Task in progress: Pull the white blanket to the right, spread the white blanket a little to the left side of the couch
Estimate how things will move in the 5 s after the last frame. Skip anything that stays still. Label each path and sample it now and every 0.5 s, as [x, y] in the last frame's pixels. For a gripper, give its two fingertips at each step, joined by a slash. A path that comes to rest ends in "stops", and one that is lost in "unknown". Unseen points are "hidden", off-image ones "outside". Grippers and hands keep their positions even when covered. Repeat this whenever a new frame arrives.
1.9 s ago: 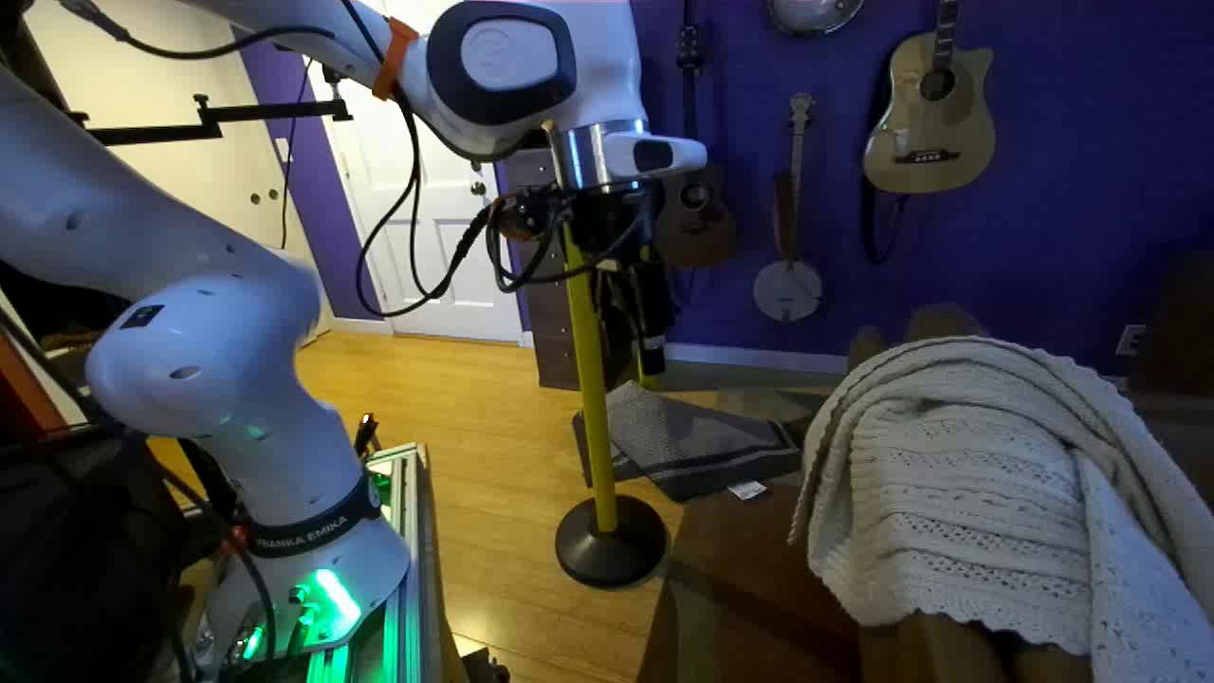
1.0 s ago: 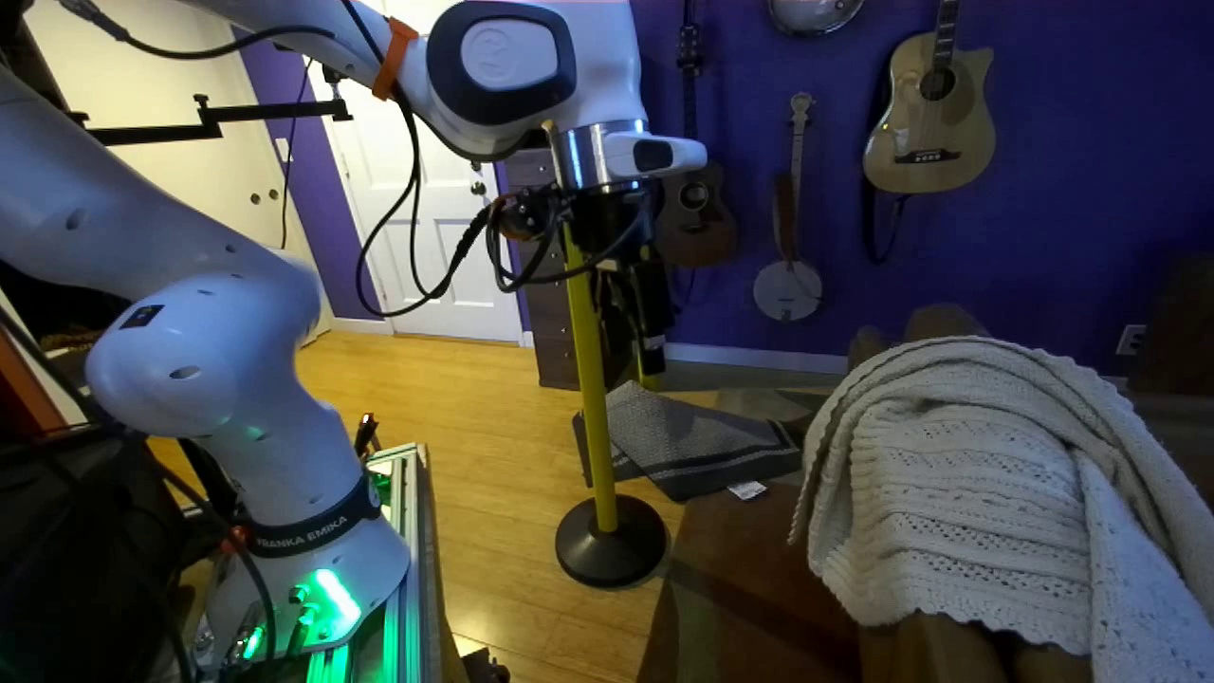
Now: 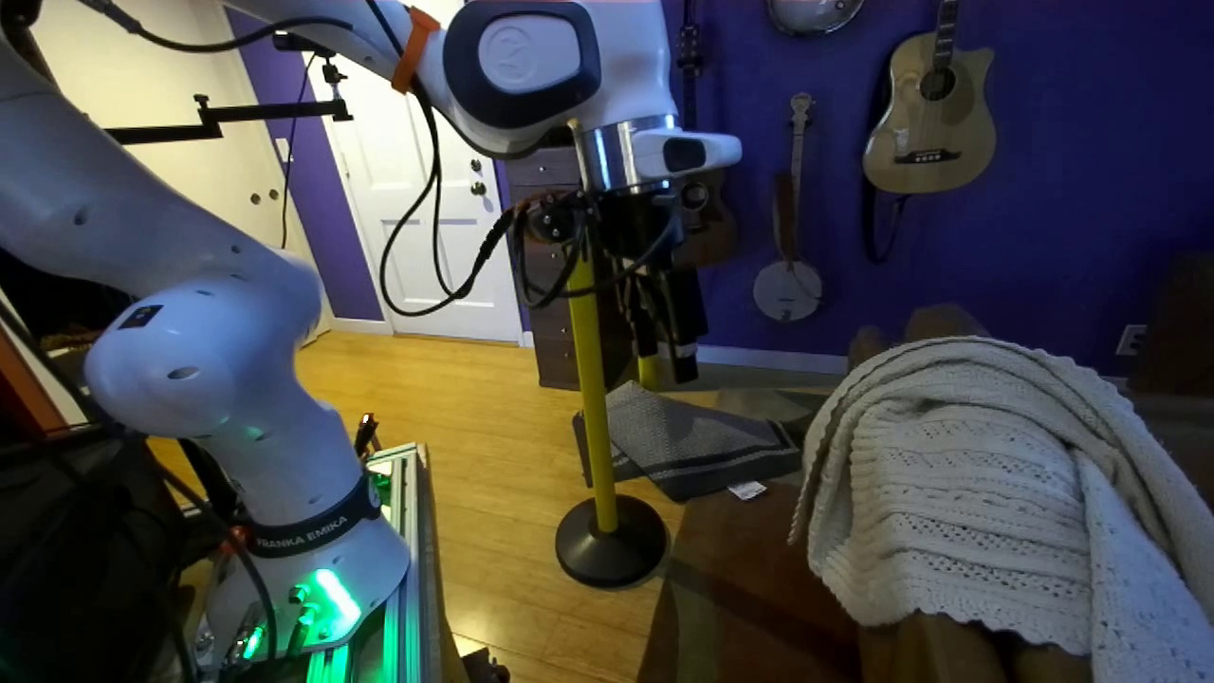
gripper: [687, 379]/[652, 357] [765, 389]/[716, 362] [836, 417]/[775, 381] [905, 469]/[843, 408] [928, 560]/[877, 482] [948, 612]/[899, 526] [946, 610]/[898, 525] [963, 623]/[920, 535] [993, 648]/[950, 555] [999, 635]/[965, 551] [991, 610]/[978, 572]

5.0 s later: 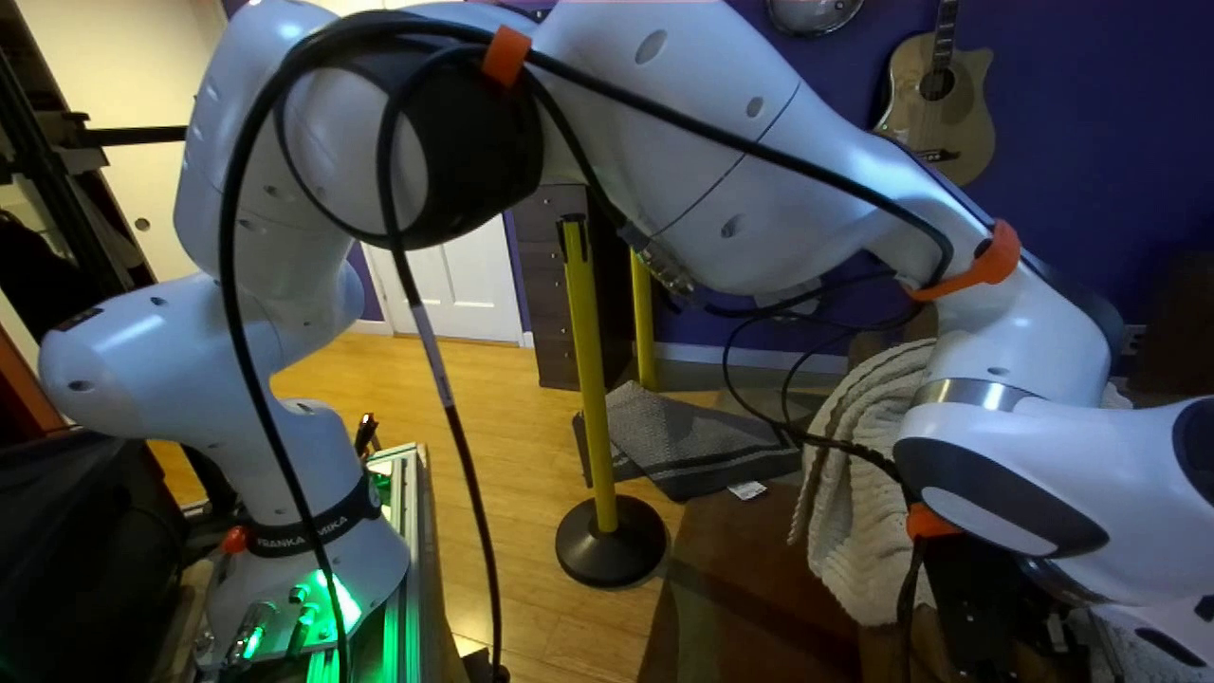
white knitted blanket: [1015, 499] [1017, 501] [1021, 514] [1022, 536] [1020, 549] stops
gripper: [991, 610]/[978, 572] [1005, 609]/[1002, 602] [1084, 654]/[1078, 645] outside outside outside outside outside [1032, 560]/[966, 477] [946, 490]/[899, 425] [947, 489]/[899, 424]

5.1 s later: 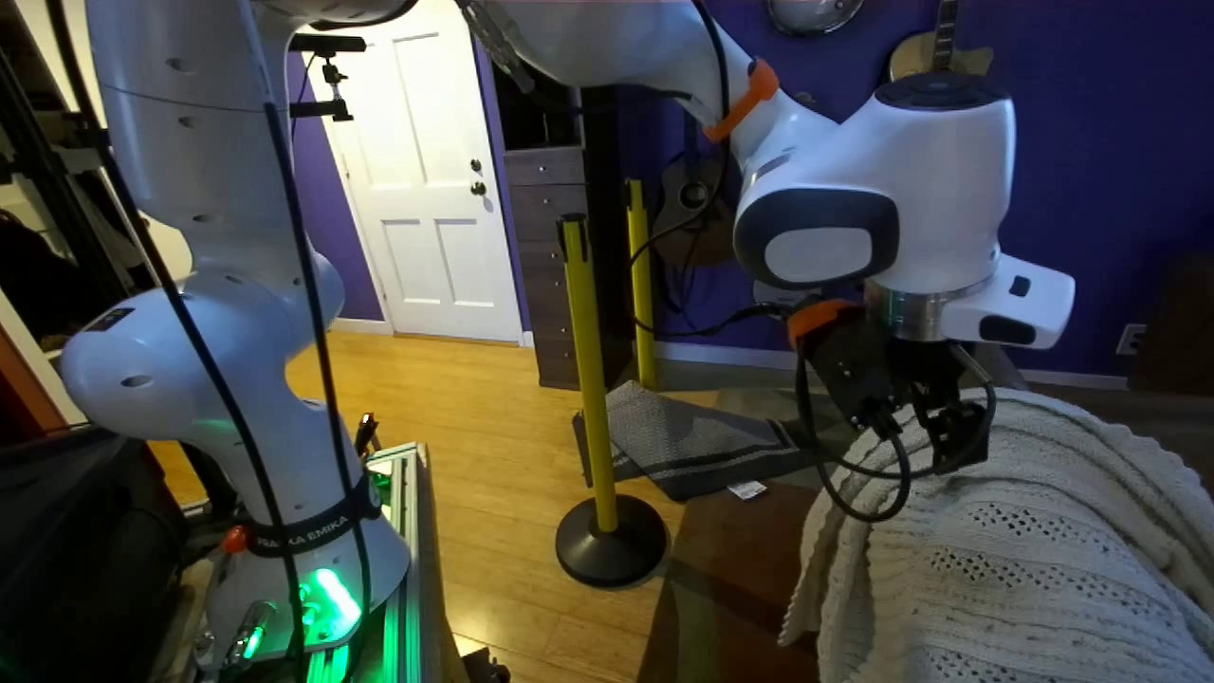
white knitted blanket: [1017, 556] [1017, 556] [1017, 556] [1017, 556] [1017, 556] [1017, 556] [1017, 556] [1017, 556] [1016, 551] [1012, 536] [1007, 524]
gripper: [944, 473]/[896, 411] [912, 388]/[876, 341] [946, 376]/[920, 331] [972, 383]/[946, 340] [984, 396]/[964, 358] [999, 407]/[985, 378] [1001, 411]/[987, 382] [994, 411]/[985, 391] [990, 389]/[989, 388] [964, 316]/[962, 315] [887, 287]/[886, 286]

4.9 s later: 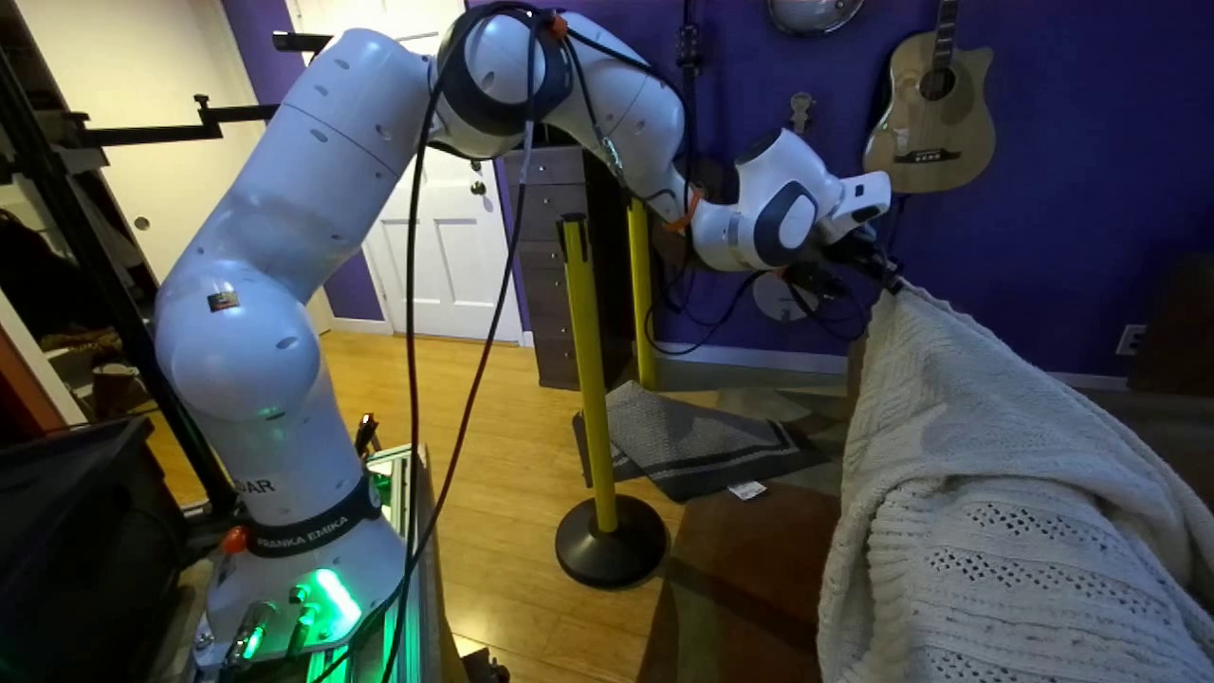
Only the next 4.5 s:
gripper: [898, 288]/[896, 287] [889, 286]/[888, 286] [885, 286]/[884, 286] [840, 261]/[838, 261] [825, 257]/[818, 259] [838, 245]/[808, 254] [861, 288]/[818, 289] [847, 349]/[809, 334] [841, 360]/[805, 341] unknown

